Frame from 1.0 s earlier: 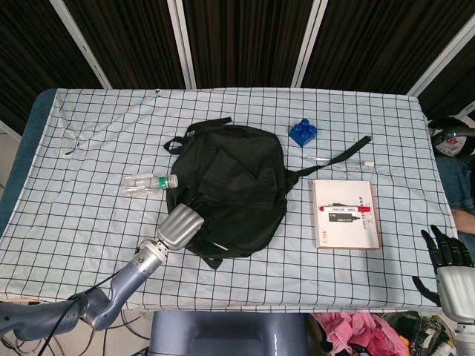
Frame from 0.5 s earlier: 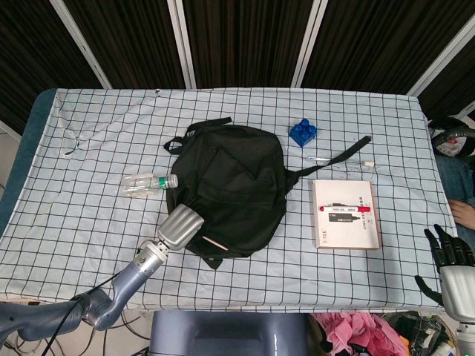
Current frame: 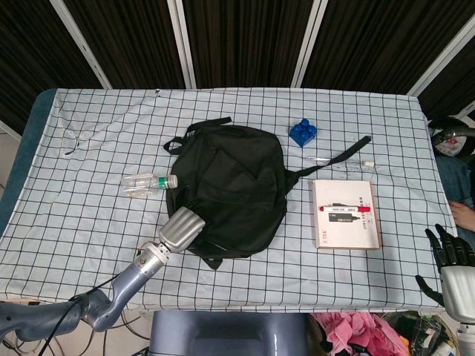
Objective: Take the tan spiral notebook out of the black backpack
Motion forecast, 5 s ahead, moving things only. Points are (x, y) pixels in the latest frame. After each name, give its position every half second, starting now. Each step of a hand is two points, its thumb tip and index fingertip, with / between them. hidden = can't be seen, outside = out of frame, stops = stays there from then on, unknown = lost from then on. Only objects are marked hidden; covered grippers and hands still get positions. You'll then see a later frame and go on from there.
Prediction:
left robot hand: (206, 211)/(201, 200) (207, 197)/(203, 185) (200, 159)/(195, 145) (199, 149)/(194, 135) (199, 148)/(194, 134) (196, 145)/(191, 131) (193, 142)/(187, 129) (193, 140)/(187, 127) (195, 139)/(189, 127) (192, 138)/(186, 126) (190, 139)/(184, 126)
right robot hand: (417, 276)/(427, 229) (403, 277)/(408, 229) (360, 275)/(347, 227) (303, 260)/(281, 218) (266, 252)/(236, 214) (249, 247)/(220, 216) (241, 243)/(214, 214) (236, 245)/(208, 220) (230, 244)/(202, 220) (226, 238)/(209, 221) (223, 233)/(213, 219)

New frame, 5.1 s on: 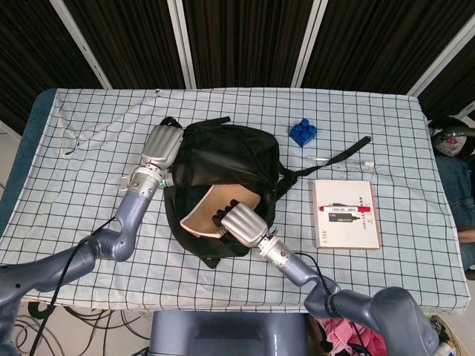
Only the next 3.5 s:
tan spiral notebook: (220, 209) (219, 211) (254, 219) (326, 174) (348, 145) (301, 151) (247, 172) (230, 191)
left robot hand: (190, 139)/(183, 126) (187, 142)/(181, 129) (187, 148)/(181, 134) (187, 164)/(187, 144) (171, 202)/(186, 162) (134, 210)/(148, 157) (119, 195)/(125, 140) (121, 192)/(125, 139)
right robot hand: (222, 232)/(214, 218) (234, 228)/(225, 217) (274, 219)/(272, 205) (348, 178)/(348, 167) (369, 149)/(370, 136) (322, 153)/(321, 140) (262, 181)/(257, 168) (235, 208)/(224, 197)

